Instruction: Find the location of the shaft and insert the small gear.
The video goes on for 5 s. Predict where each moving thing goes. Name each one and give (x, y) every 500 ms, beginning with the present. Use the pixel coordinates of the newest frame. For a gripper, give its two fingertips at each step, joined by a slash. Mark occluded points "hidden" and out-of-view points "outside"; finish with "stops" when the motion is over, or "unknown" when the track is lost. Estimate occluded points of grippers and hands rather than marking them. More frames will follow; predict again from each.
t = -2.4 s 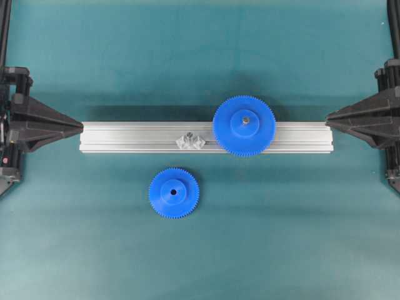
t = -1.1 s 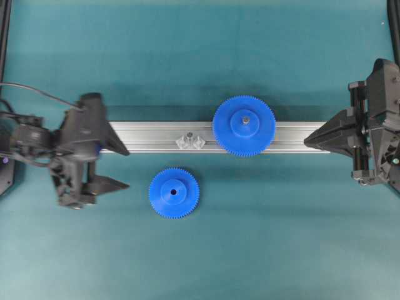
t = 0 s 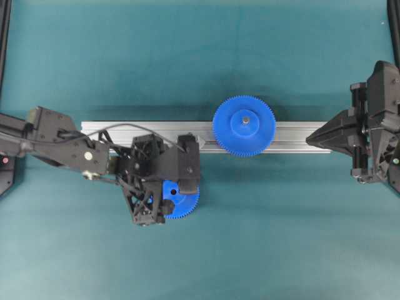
small blue gear: (174, 193) (174, 193) (174, 193) (174, 193) (171, 190) (169, 181) (178, 160) (186, 140) (190, 137) stops
robot's left gripper: (183, 173)/(183, 212) (184, 178)/(183, 217) (183, 178)/(182, 217) (183, 178)/(183, 217) (182, 184)/(181, 212) (181, 158)/(182, 190) (188, 120)/(190, 152) (199, 123)/(200, 153) (202, 116)/(205, 146) (202, 117)/(204, 146) (201, 111)/(204, 151)
robot's right gripper: (310, 138)/(310, 135) (311, 139)/(312, 135) (316, 138)/(316, 135) (316, 138)/(316, 135) (317, 138)/(317, 135) (321, 138)/(321, 135) (321, 139)/(321, 135) (322, 134)/(322, 130) stops

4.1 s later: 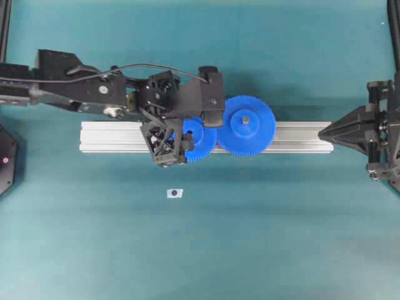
robot's left gripper: (202, 117)/(204, 146) (202, 117)/(204, 146) (202, 109)/(205, 151) (200, 101)/(203, 146) (174, 114)/(173, 161) (147, 111)/(145, 159) (131, 111)/(128, 157) (114, 111)/(111, 156) (110, 108)/(108, 150) (110, 104)/(110, 146) (110, 105)/(111, 146)
robot's right gripper: (322, 133)/(323, 130) (322, 133)/(323, 130) (323, 134)/(323, 130) (325, 132)/(325, 129) (326, 132)/(326, 129) (328, 133)/(328, 129) (328, 132)/(328, 129) (328, 130)/(328, 127) stops

